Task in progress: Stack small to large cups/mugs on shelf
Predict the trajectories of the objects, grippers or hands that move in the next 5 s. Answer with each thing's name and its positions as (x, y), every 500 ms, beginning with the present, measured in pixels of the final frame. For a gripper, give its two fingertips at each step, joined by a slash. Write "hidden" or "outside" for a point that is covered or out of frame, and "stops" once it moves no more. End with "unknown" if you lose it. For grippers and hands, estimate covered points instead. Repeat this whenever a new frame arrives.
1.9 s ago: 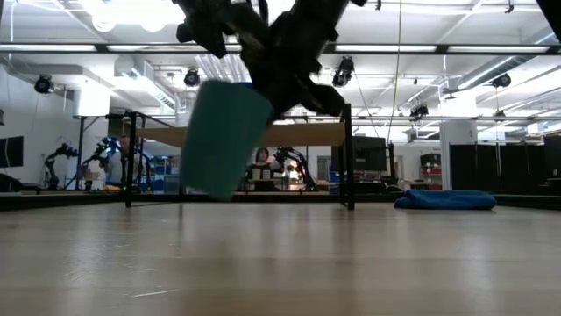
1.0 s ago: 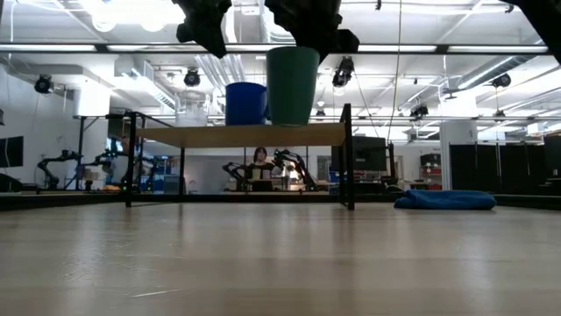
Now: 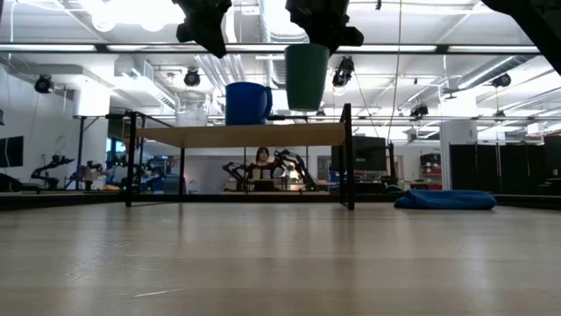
green cup: (306, 76) (311, 85) (314, 91) (313, 93) (310, 96) stops
robot's left gripper: (221, 57)/(223, 54) (221, 57)/(223, 55) (220, 60)/(223, 58) (220, 60)/(223, 58) (220, 60)/(223, 58) (220, 60)/(223, 58) (220, 60)/(223, 58) (217, 40)/(219, 34) outside outside outside
robot's right gripper: (315, 72)/(315, 72) (322, 83)/(322, 83) (322, 85)/(322, 85) (325, 92)/(325, 92) (316, 93)/(317, 93) (315, 92)/(317, 92) (316, 71)/(318, 72) (342, 15)/(343, 16) outside outside outside

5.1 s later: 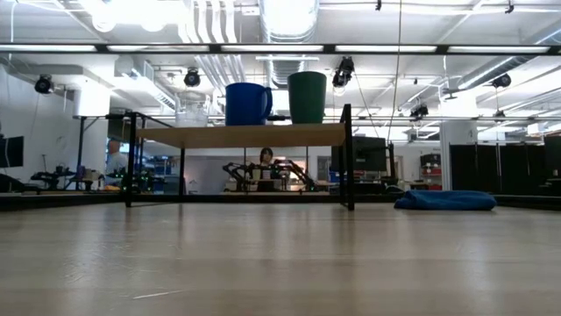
robot's left gripper: outside outside outside outside outside outside (122, 3)/outside (128, 47)/(126, 37) (138, 80)/(136, 72) (149, 103)/(147, 96) (149, 107)/(148, 100)
robot's right gripper: outside outside outside (406, 21)/(406, 23) (414, 23)/(414, 25) (419, 28)/(418, 30) (415, 51)/(415, 53) (413, 73)/(414, 75) (415, 90)/(416, 91) (416, 90)/(416, 92) (416, 97)/(416, 99)

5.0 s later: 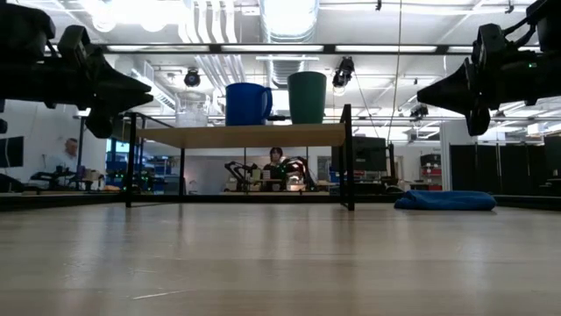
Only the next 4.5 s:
robot's right gripper: (416, 97)/(416, 99) (416, 97)/(416, 99) (416, 97)/(416, 99) (416, 97)/(416, 99) (416, 97)/(416, 99) (418, 92)/(418, 93) (424, 71)/(424, 73) (434, 51)/(434, 54) stops

